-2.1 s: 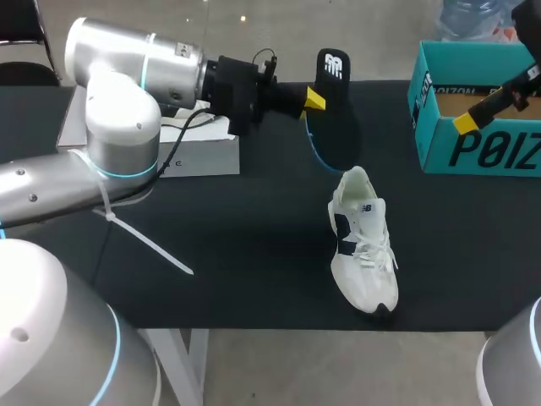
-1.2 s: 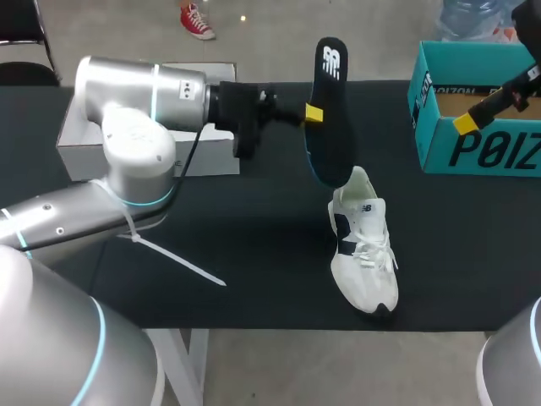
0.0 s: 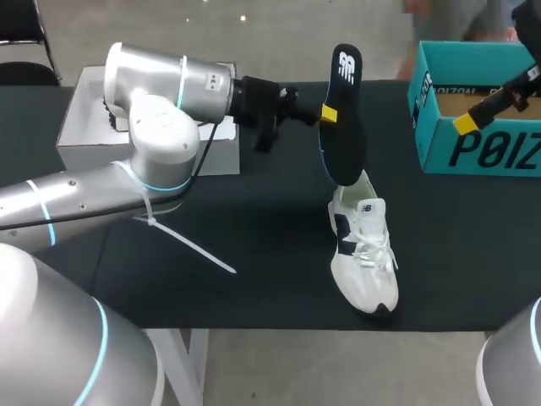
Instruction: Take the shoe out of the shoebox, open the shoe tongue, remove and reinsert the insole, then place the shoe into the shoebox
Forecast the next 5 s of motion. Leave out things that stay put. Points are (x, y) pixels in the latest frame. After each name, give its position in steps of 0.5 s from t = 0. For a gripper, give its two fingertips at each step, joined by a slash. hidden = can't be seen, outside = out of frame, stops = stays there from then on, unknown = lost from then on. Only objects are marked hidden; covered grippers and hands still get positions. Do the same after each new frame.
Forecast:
robot's right gripper: (458, 129)/(483, 110) (457, 125)/(482, 111) (455, 123)/(465, 130) (432, 131)/(435, 139) (400, 134)/(402, 140) (381, 134)/(383, 140) (374, 132)/(374, 138) (361, 136)/(361, 142) (364, 126)/(366, 130) (370, 127)/(372, 131) (360, 128)/(362, 133)

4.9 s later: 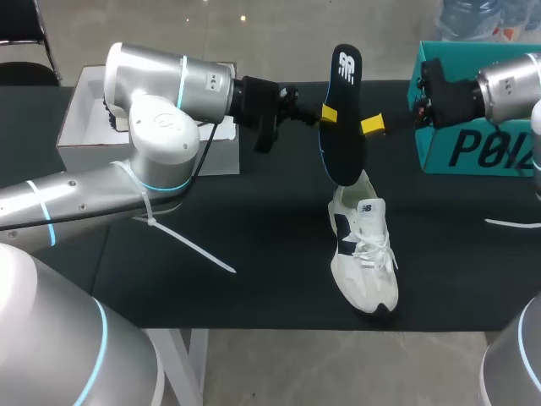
black insole: (342, 117) (342, 117) (342, 117) (343, 117) (344, 116) (350, 115) (356, 120) (360, 124) (363, 126) (364, 129) (363, 138)
robot's left gripper: (335, 118)/(334, 119) (335, 118)/(334, 119) (335, 118)/(334, 119) (335, 118)/(334, 119) (335, 118)/(334, 119) (336, 122)/(330, 127) (317, 125)/(291, 146) (303, 123)/(275, 154) (286, 134)/(261, 169) stops
robot's right gripper: (362, 128)/(364, 133) (349, 126)/(352, 131) (343, 125)/(344, 126) (346, 124)/(347, 127) (349, 128)/(349, 128) (353, 128)/(353, 128) (363, 134)/(364, 134) (365, 139)/(366, 139) (370, 140)/(370, 140) (370, 143)/(371, 143) (369, 150)/(370, 150)

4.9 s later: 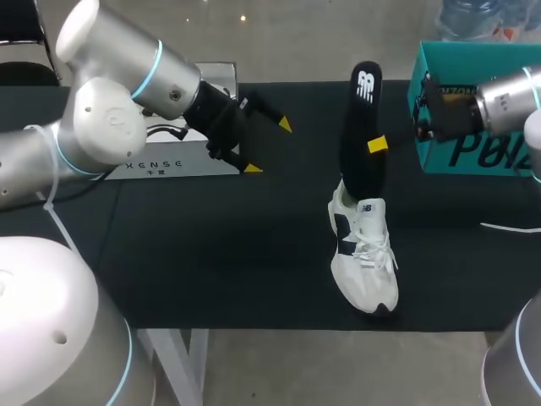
black insole: (363, 136) (362, 146) (363, 154) (363, 171) (363, 184) (363, 189) (363, 190) (362, 191) (362, 202) (362, 211) (365, 212)
robot's right gripper: (369, 148)/(370, 148) (368, 158)/(369, 158) (369, 165)/(369, 165) (372, 182)/(372, 182) (369, 202)/(369, 202) (367, 189)/(372, 190) (362, 179)/(370, 179) (365, 180)/(365, 180) (364, 194)/(364, 194) (365, 206)/(365, 206) (360, 187)/(367, 187)

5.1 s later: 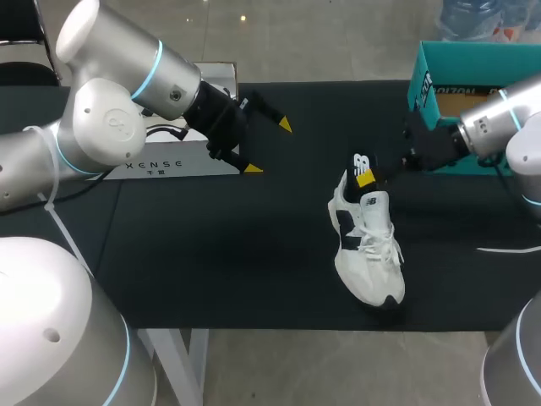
black insole: (366, 211) (364, 215) (364, 221) (364, 229) (365, 231) (365, 231) (366, 235) (366, 239) stops
robot's right gripper: (359, 184)/(368, 183) (362, 184)/(364, 183) (362, 196)/(363, 196) (361, 206)/(362, 206) (360, 188)/(368, 188) (359, 186)/(362, 186) (362, 195)/(362, 195) (361, 207)/(362, 207) (357, 190)/(364, 189) (357, 176)/(367, 172) (371, 163)/(391, 164)

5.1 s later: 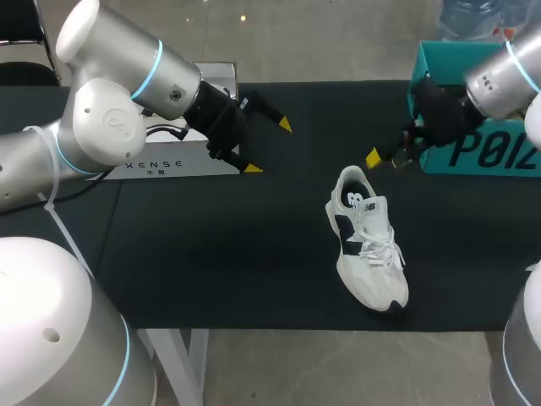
robot's right gripper: (369, 165)/(392, 164) (344, 172)/(380, 166) (340, 195)/(358, 191) (346, 197)/(346, 197) (360, 199)/(360, 199) (357, 203)/(357, 203) (353, 210)/(353, 209) (349, 220)/(349, 220) (347, 218)/(347, 218) (353, 217)/(353, 217) (345, 224)/(366, 217)

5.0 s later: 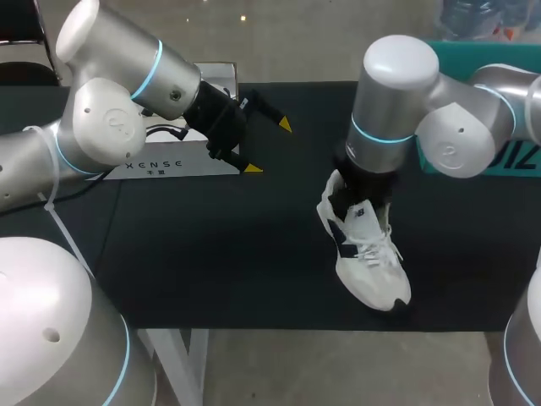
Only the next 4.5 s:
robot's right gripper: (345, 224)/(366, 217) (339, 227)/(375, 214) (338, 224)/(374, 211) (337, 212)/(373, 197) (343, 194)/(380, 178) (365, 216)/(376, 212) (366, 220)/(366, 220) (352, 208)/(352, 208) (361, 201)/(361, 201) (354, 197)/(354, 197)

